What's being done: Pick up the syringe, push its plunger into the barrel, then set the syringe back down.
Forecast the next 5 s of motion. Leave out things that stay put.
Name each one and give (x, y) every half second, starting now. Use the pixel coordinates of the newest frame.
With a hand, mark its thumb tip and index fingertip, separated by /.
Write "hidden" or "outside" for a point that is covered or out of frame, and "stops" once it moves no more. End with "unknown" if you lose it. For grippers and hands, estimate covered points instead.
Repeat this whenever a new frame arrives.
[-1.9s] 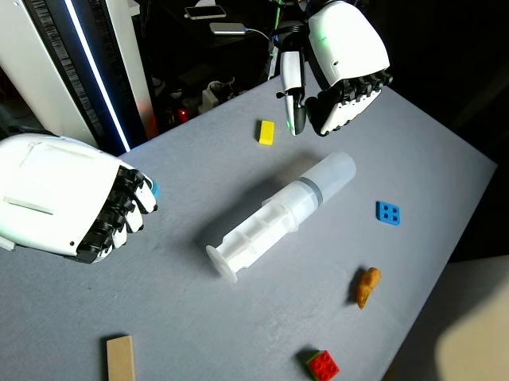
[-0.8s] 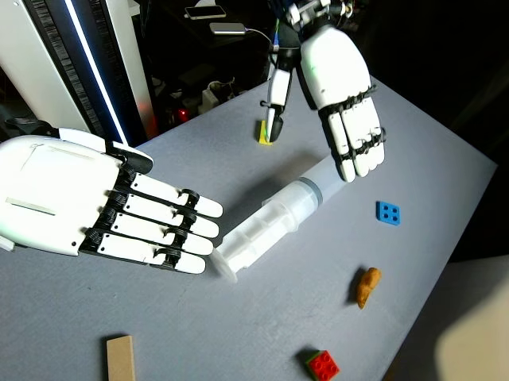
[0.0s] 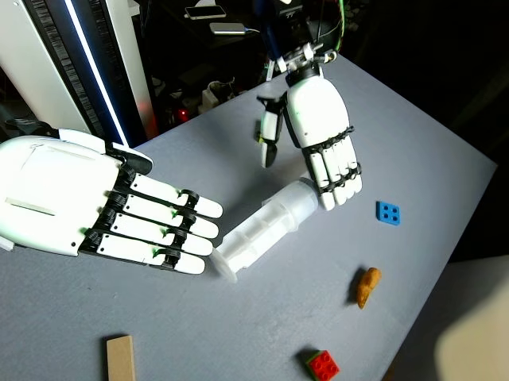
large translucent plastic syringe: (284, 214) (284, 214) (284, 214) (284, 214) (284, 214) (284, 214) (283, 212) (283, 211) (278, 213) (263, 215) (273, 218)
left robot hand: (151, 164)/(222, 211) (151, 165)/(221, 212) (151, 165)/(222, 211) (151, 165)/(222, 211) (151, 165)/(222, 212) (151, 165)/(222, 213) (152, 164)/(222, 211) (151, 164)/(221, 212) (153, 167)/(221, 219) (162, 179)/(215, 257) (177, 210)/(194, 331)
right robot hand: (266, 167)/(328, 210) (273, 178)/(337, 216) (275, 185)/(336, 219) (274, 193)/(333, 225) (271, 197)/(332, 228) (268, 201)/(332, 229) (268, 200)/(327, 230) (266, 201)/(319, 227) (256, 203)/(305, 221) (245, 204)/(287, 231) (260, 203)/(301, 233)

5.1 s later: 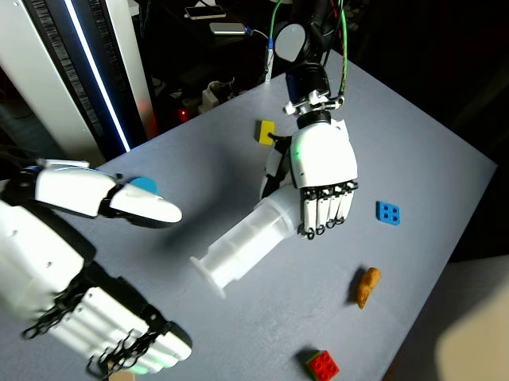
large translucent plastic syringe: (275, 218) (282, 214) (290, 213) (298, 212) (305, 205) (309, 196) (314, 188) (306, 188) (295, 190) (277, 197) (276, 204)
left robot hand: (181, 217)/(190, 346) (196, 213)/(202, 329) (215, 200)/(219, 304) (233, 183)/(238, 276) (244, 167)/(253, 258) (258, 151)/(269, 236) (270, 134)/(283, 213) (257, 134)/(278, 222) (239, 139)/(267, 239) (212, 148)/(247, 250) (216, 151)/(253, 252)
right robot hand: (263, 202)/(304, 233) (271, 197)/(312, 229) (277, 195)/(320, 229) (282, 196)/(325, 229) (284, 195)/(326, 227) (282, 192)/(322, 226) (277, 189)/(317, 227) (267, 190)/(306, 228) (257, 191)/(294, 230) (239, 195)/(271, 238) (235, 200)/(265, 246)

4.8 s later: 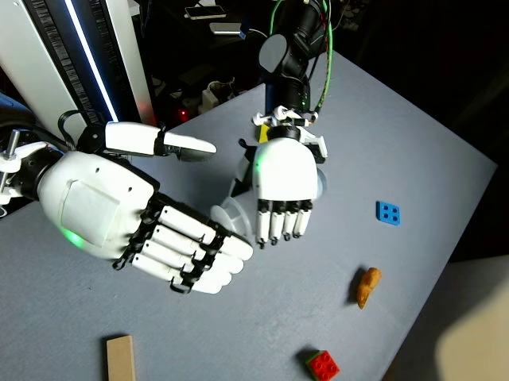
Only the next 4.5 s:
left robot hand: (216, 151)/(252, 252) (218, 152)/(254, 252) (219, 153)/(255, 254) (221, 154)/(257, 256) (222, 155)/(258, 257) (222, 157)/(257, 258) (221, 157)/(257, 248) (218, 169)/(231, 217) (216, 178)/(212, 196) (216, 178)/(210, 191)
right robot hand: (231, 199)/(262, 245) (240, 202)/(270, 246) (231, 202)/(268, 255) (221, 202)/(267, 263) (221, 201)/(277, 266) (258, 196)/(334, 247) (285, 186)/(363, 215) (306, 172)/(350, 178) (317, 166)/(337, 162) (318, 164)/(336, 158)

